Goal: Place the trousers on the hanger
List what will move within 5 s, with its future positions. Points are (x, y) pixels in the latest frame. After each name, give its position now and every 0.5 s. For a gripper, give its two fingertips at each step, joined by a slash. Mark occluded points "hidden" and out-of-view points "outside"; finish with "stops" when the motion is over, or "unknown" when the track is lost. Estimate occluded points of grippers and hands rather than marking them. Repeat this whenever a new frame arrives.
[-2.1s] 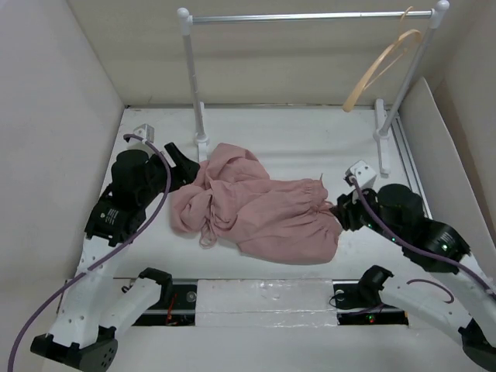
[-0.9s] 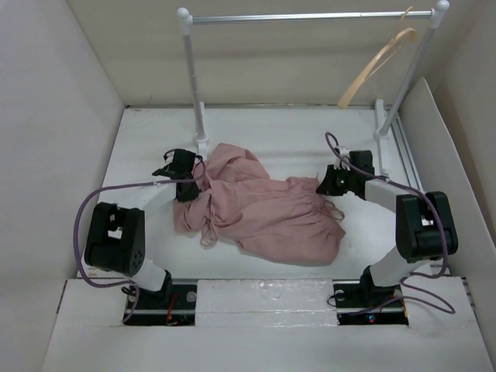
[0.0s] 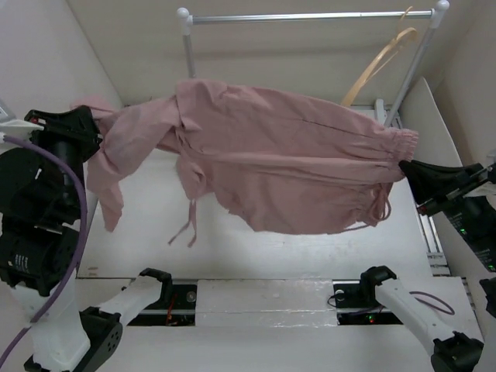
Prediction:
pink trousers: (260, 157) (253, 217) (268, 209) (271, 212) (271, 212) (267, 213) (267, 213) (272, 208) (289, 191) stops
robot's left gripper: (88, 106)/(91, 102) (193, 134)/(212, 128) (173, 184)/(189, 175) (214, 222)/(233, 221) (197, 234)/(212, 220) (184, 162)/(201, 144) (151, 121)/(170, 103) (154, 133)/(175, 118) (165, 143)/(189, 130) (203, 217)/(217, 211) (213, 206)/(223, 201)
robot's right gripper: (405, 153)/(405, 153) (371, 167)/(371, 167) (389, 160)/(389, 160) (383, 157)/(403, 162) (320, 208)/(322, 206) (234, 255)/(236, 235) (197, 267)/(197, 247) (195, 228)/(195, 228) (227, 116)/(246, 105) (266, 178)/(268, 176) (325, 215)/(346, 210)

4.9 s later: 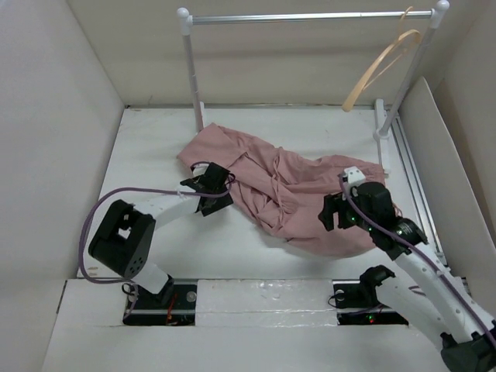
pink trousers: (293, 192) (293, 192) (287, 193) (280, 192) (262, 202) (253, 203) (253, 203) (253, 203) (252, 202) (243, 199) (238, 197)
robot's left gripper: (214, 209)/(227, 203) (210, 188)/(212, 188) (156, 158)/(158, 157) (120, 140)/(122, 138) (95, 179)/(125, 154) (185, 164)/(206, 157) (221, 143)/(236, 142) (230, 151)/(241, 152) (230, 152)/(231, 152) (139, 126)/(141, 125) (136, 126)/(154, 112)
robot's right gripper: (318, 216)/(337, 208) (338, 225)/(363, 226) (346, 219)/(370, 226) (346, 218)/(370, 223) (345, 214)/(368, 217) (353, 215)/(374, 219) (349, 216)/(370, 221) (345, 221)/(366, 225) (342, 221)/(362, 224) (339, 220)/(359, 222) (343, 212)/(367, 215)

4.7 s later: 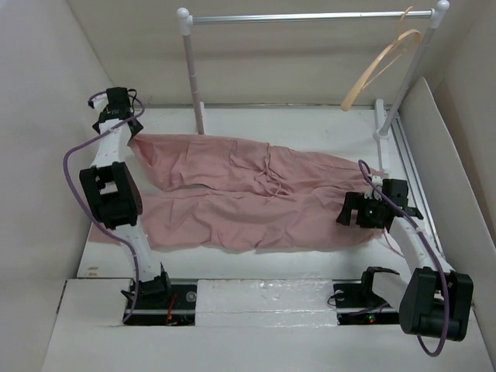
pink trousers: (239, 198) (237, 197) (236, 196) (236, 196) (243, 199) (248, 201) (248, 201) (248, 200) stops
robot's left gripper: (119, 145)/(133, 134) (192, 129)/(212, 122) (261, 193)/(280, 197) (257, 186)/(276, 190) (208, 166)/(229, 163) (159, 181)/(170, 171) (135, 216)/(145, 201) (140, 211)/(141, 209) (123, 201)/(124, 199) (125, 182)/(135, 171) (120, 186)/(121, 184)
robot's right gripper: (338, 219)/(360, 221) (350, 204)/(374, 210) (359, 219)/(382, 232) (367, 228)/(367, 229) (394, 206)/(418, 222) (345, 212)/(347, 213) (308, 227)/(319, 218) (307, 228)/(318, 218) (307, 229)/(318, 218) (308, 227)/(320, 216) (310, 221)/(310, 221)

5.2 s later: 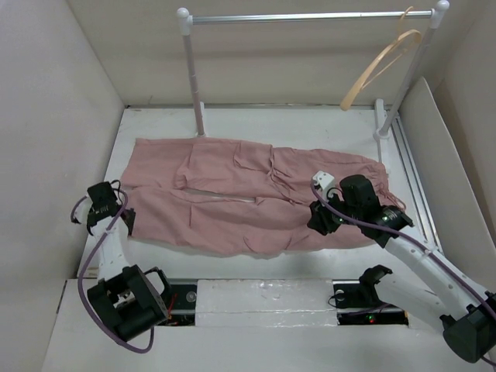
pink trousers: (250, 197) (250, 197) (250, 197) (254, 195) (256, 195) (256, 195) (259, 172) (265, 164) (260, 166) stops
robot's left gripper: (129, 228)/(130, 222) (132, 242)/(133, 226) (129, 235)/(129, 234) (139, 191)/(139, 189) (162, 193)/(163, 192) (139, 191)/(140, 190) (121, 154)/(123, 153) (136, 132)/(139, 130) (124, 158)/(143, 144) (130, 197)/(143, 175) (140, 192)/(147, 178)
robot's right gripper: (307, 224)/(313, 218) (307, 225)/(314, 216) (312, 221)/(329, 211) (345, 228)/(361, 232) (375, 231)/(391, 242) (380, 234)/(380, 234) (399, 177)/(399, 177) (380, 148)/(383, 149) (364, 148)/(366, 148) (321, 198)/(342, 200) (354, 187)/(370, 201)

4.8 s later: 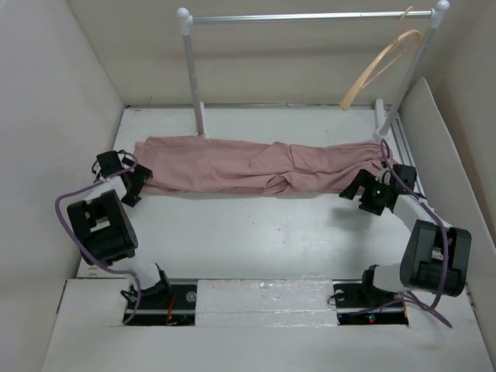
pink trousers: (260, 167) (259, 166) (259, 188) (259, 207) (256, 206) (256, 206) (255, 206) (252, 205) stops
robot's left gripper: (139, 197)/(151, 177) (141, 186)/(142, 185) (128, 194)/(129, 193) (111, 227)/(124, 203) (125, 177)/(141, 161) (134, 177)/(151, 164) (143, 173)/(145, 172) (128, 168)/(130, 168) (145, 159)/(168, 146) (307, 179)/(330, 186) (339, 182)/(360, 195)
robot's right gripper: (340, 195)/(358, 205) (364, 182)/(365, 183) (377, 207)/(377, 207) (373, 223)/(387, 238) (367, 211)/(382, 223) (364, 210)/(380, 221) (362, 211)/(377, 222) (361, 211)/(380, 224) (371, 207)/(390, 222) (377, 220)/(383, 226) (379, 225)/(380, 226)

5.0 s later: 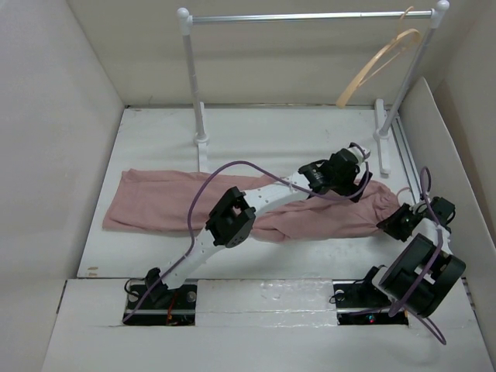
pink trousers: (249, 205) (249, 205) (248, 204) (275, 200) (279, 199) (249, 206) (228, 212) stops
robot's left gripper: (340, 182)/(361, 195) (331, 183)/(350, 193) (328, 163)/(352, 173) (256, 203)/(278, 207) (237, 185)/(261, 184) (170, 125)/(197, 115) (160, 136)/(187, 126) (199, 206)/(221, 200) (198, 223)/(220, 216) (232, 178)/(234, 177) (240, 187)/(252, 186)
robot's right gripper: (379, 224)/(380, 226) (372, 218)/(389, 234) (371, 206)/(384, 221) (399, 178)/(399, 178) (371, 147)/(371, 147) (240, 157)/(240, 157) (173, 236)/(191, 222) (273, 204)/(273, 204) (291, 235)/(294, 234) (348, 87)/(374, 84) (349, 81)/(365, 87)

